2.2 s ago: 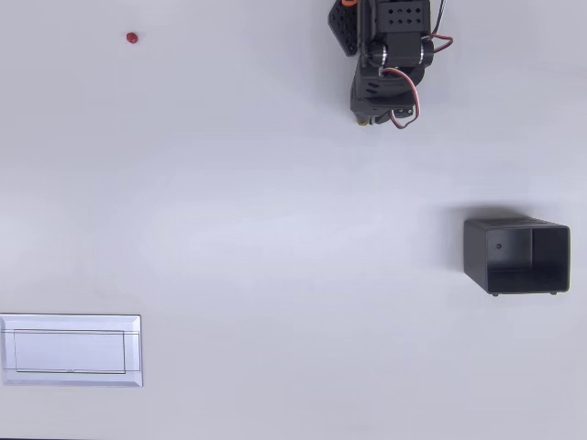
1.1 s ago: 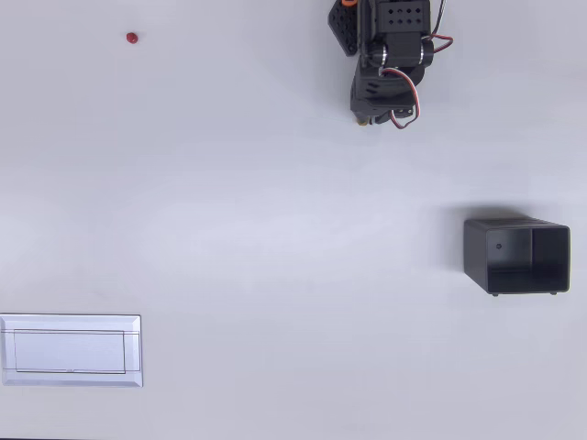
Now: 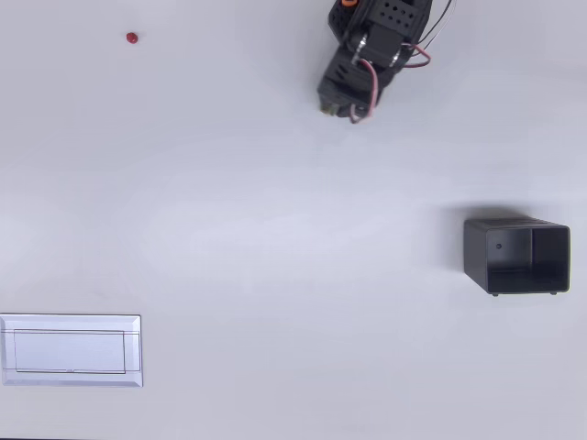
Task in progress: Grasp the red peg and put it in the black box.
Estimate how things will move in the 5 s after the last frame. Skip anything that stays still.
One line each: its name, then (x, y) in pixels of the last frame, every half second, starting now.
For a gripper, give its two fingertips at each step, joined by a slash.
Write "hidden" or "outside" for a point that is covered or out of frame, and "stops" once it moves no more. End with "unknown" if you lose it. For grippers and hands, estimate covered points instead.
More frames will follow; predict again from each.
black robot gripper: (327, 113)/(335, 115) (285, 73)/(289, 78) (269, 34)/(272, 42) (242, 20)/(245, 35) (215, 21)/(217, 37) (188, 22)/(189, 40) (176, 22)/(176, 44) (161, 23)/(159, 54) (145, 24)/(145, 56) (134, 26)/(134, 58) (132, 27)/(132, 57)

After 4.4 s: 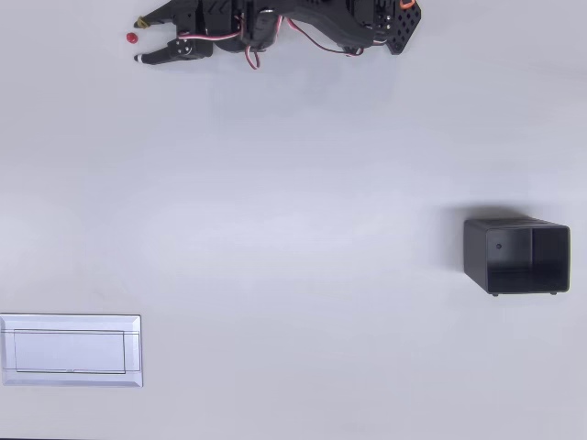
red peg: (132, 38) (132, 38) (132, 38) (132, 37) (132, 36) (136, 40) (164, 86) (229, 173) (336, 236) (442, 247) (527, 257)
black robot gripper: (135, 26)/(135, 58) (133, 27)/(133, 57) (130, 28)/(131, 56) (128, 29)/(129, 53) (128, 29)/(128, 43) (132, 34)/(133, 48) (159, 79)/(164, 95) (221, 167)/(234, 182) (328, 234)/(346, 239) (434, 249)/(452, 246) (520, 263)/(538, 253)

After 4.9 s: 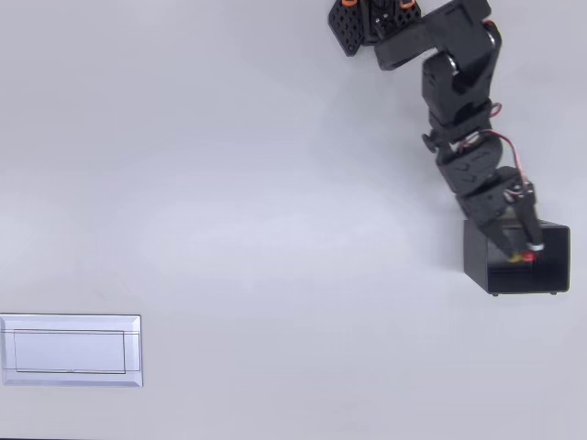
red peg: (527, 257) hidden hidden hidden (493, 239) stops
black robot gripper: (519, 261)/(537, 252) (523, 269)/(542, 259) (527, 277)/(548, 266) (516, 275)/(543, 260) (497, 267)/(524, 252) (446, 244)/(456, 239) (377, 190)/(385, 189) (366, 136)/(374, 135) (364, 124)/(372, 123) stops

